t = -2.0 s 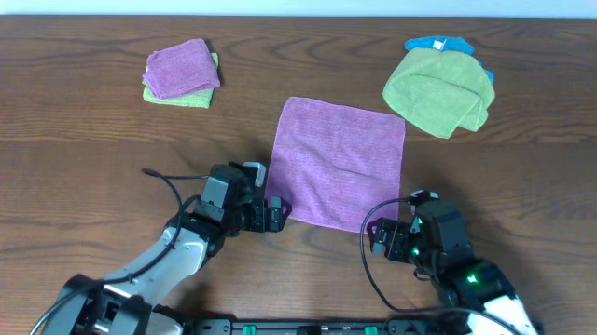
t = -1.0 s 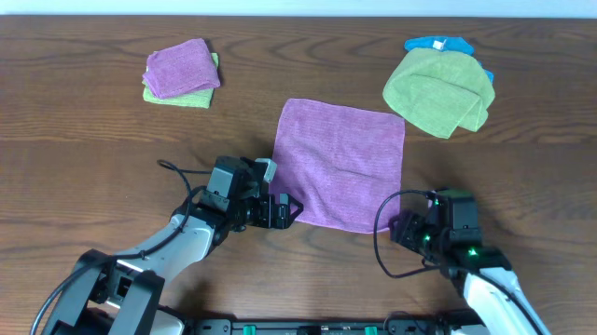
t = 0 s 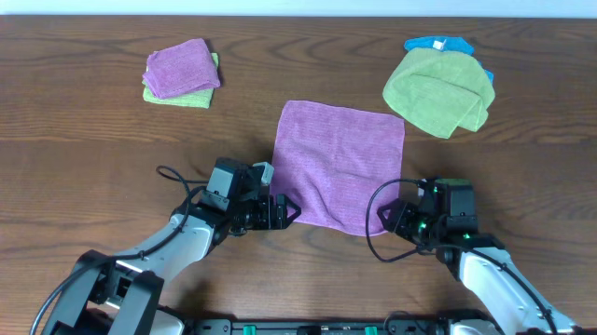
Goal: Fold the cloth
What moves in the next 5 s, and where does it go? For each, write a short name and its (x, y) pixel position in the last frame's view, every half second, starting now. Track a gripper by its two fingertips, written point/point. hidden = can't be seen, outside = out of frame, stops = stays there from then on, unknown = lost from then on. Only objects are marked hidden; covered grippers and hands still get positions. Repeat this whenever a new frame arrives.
purple cloth: (337, 167) (337, 168) (338, 167) (340, 163) (340, 152) (340, 140) (340, 137) (341, 135) stops
robot's left gripper: (274, 213)/(300, 212) (282, 220)/(283, 220) (289, 203)/(290, 203) (293, 194)/(293, 194) (297, 161)/(298, 161) (278, 144)/(279, 144) (287, 125)/(288, 125) (292, 109)/(292, 109) (289, 100)/(289, 101) (289, 102)/(290, 102) (288, 112)/(288, 112)
robot's right gripper: (379, 212)/(395, 220) (387, 220)/(387, 220) (386, 214)/(386, 214) (393, 210)/(393, 210) (399, 180)/(399, 180) (401, 167)/(401, 167) (400, 157)/(400, 157) (401, 129)/(401, 129) (410, 119)/(410, 119) (408, 119)/(408, 119) (407, 131)/(407, 131)

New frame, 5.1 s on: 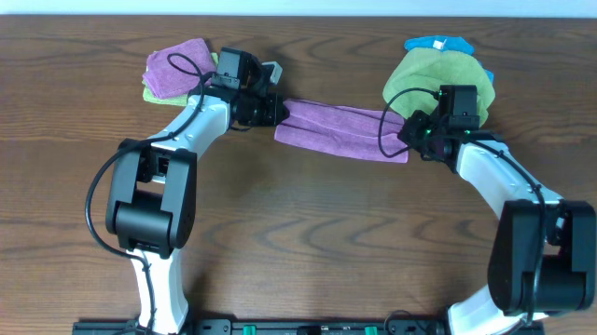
purple cloth: (342, 130) (342, 130) (342, 130) (342, 130) (342, 130) (342, 130) (342, 130) (342, 130) (342, 131) (335, 131) (322, 132)
robot's left gripper: (287, 113)/(288, 113) (285, 117)/(286, 117) (291, 126)/(291, 126) (270, 125)/(302, 126) (270, 105)/(303, 107) (295, 109)/(296, 109) (285, 107)/(286, 107) (307, 112)/(308, 112) (300, 116)/(301, 116) (293, 127)/(294, 127) (275, 130)/(276, 130)
robot's right gripper: (407, 131)/(407, 131) (404, 138)/(404, 138) (405, 135)/(405, 135) (394, 124)/(416, 139) (398, 110)/(422, 123) (412, 124)/(412, 124) (402, 124)/(402, 124) (402, 124)/(402, 124) (402, 124)/(402, 124) (407, 126)/(407, 126) (409, 127)/(409, 127)

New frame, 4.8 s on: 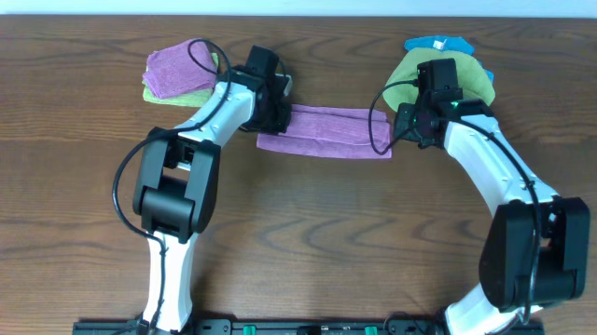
purple cloth: (325, 131) (318, 133) (310, 135) stops
robot's left gripper: (279, 128)/(280, 128) (273, 132)/(273, 132) (264, 133)/(265, 133) (265, 132)/(266, 133) (267, 131)/(268, 131) stops
robot's right gripper: (409, 127)/(409, 127) (409, 127)/(409, 127) (403, 127)/(403, 127) (396, 123)/(396, 123) (423, 163)/(423, 163) (391, 156)/(391, 156) (386, 155)/(386, 155) (385, 136)/(389, 140) (382, 138)/(391, 146) (372, 142)/(380, 150) (365, 139)/(372, 144)

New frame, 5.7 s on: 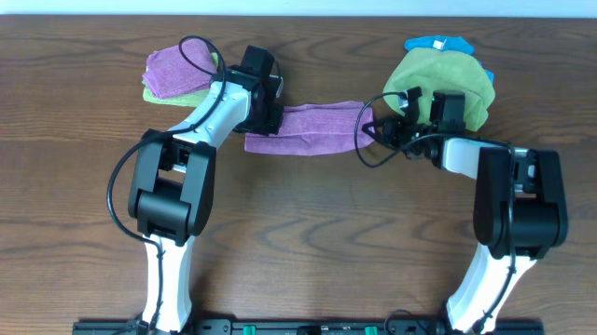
purple cloth: (309, 130) (305, 131) (305, 130) (304, 130) (299, 130) (291, 130) (284, 131) (279, 131) (275, 130) stops
robot's left gripper: (269, 127)/(270, 128) (269, 127)/(270, 127) (269, 128)/(270, 128) (271, 109)/(272, 109) (275, 102)/(275, 102) (205, 83)/(206, 83) (194, 143)/(195, 143) (185, 168)/(186, 168) stops
robot's right gripper: (365, 127)/(365, 127) (353, 127)/(353, 127) (354, 122)/(354, 122) (355, 120)/(355, 120) (337, 113)/(337, 113) (322, 118)/(322, 118) (299, 120)/(299, 120) (277, 134)/(277, 134) (261, 125)/(261, 125) (249, 139)/(249, 139) (247, 135)/(247, 135)

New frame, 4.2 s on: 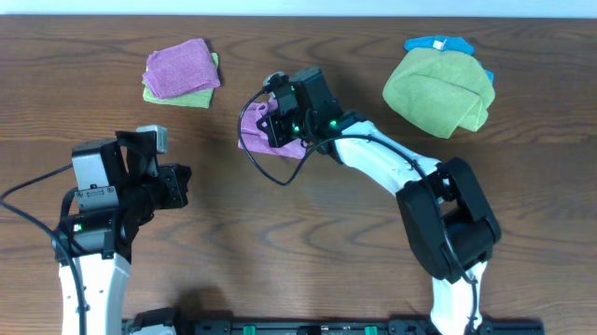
robot's left gripper: (187, 169)/(188, 169) (187, 169)/(188, 169) (188, 169)/(189, 169) (188, 169)/(189, 169) (196, 160)/(197, 160) (249, 144)/(250, 144) (258, 142)/(259, 142) (263, 123)/(263, 123) (259, 123)/(260, 123) (265, 111)/(265, 111) (265, 121)/(266, 121)
robot's right gripper: (256, 126)/(256, 126) (250, 141)/(250, 141) (245, 136)/(250, 133) (234, 134)/(265, 121) (246, 110)/(279, 99) (308, 113)/(308, 113) (311, 114)/(311, 114) (377, 109)/(377, 109) (368, 159)/(368, 159) (347, 156)/(347, 156) (334, 152)/(334, 152)

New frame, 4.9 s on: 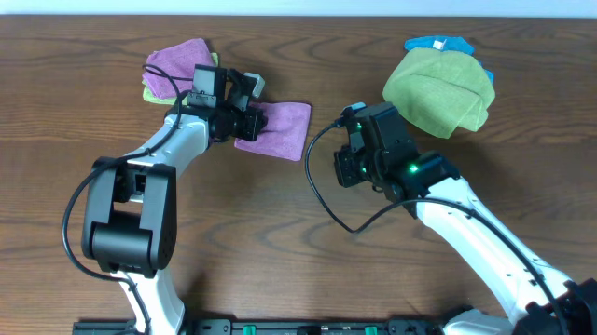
robot's right gripper: (338, 155)/(338, 155) (311, 150)/(311, 150) (295, 147)/(295, 147) (285, 145)/(285, 145) (277, 141)/(277, 141) (279, 148)/(279, 148) (279, 149)/(279, 149) (280, 150)/(280, 150) (280, 150)/(280, 150) (280, 153)/(280, 153) (298, 151)/(298, 151)

